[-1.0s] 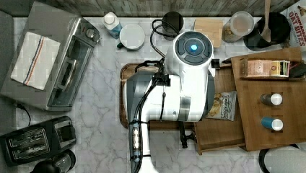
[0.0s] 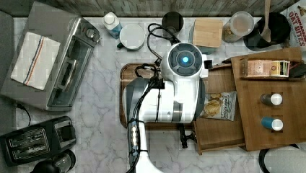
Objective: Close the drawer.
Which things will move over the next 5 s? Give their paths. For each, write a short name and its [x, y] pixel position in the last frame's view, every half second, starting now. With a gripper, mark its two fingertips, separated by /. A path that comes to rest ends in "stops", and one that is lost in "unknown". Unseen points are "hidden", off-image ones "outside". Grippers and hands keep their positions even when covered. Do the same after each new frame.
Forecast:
wooden drawer with black handle: [216, 108] [216, 108] [216, 108] [216, 108] [216, 108] [216, 108] [219, 108] [224, 107] [240, 104] [258, 101] [261, 101]
gripper: [171, 77]/[168, 74] [163, 86]/[159, 84] [164, 90]/[159, 90] [162, 96]/[158, 96] [161, 103]/[157, 103] [167, 111]/[163, 112] [172, 113]/[169, 114] [181, 111]/[178, 113] [199, 105]/[195, 106] [221, 98]/[218, 99] [222, 98]/[218, 99]

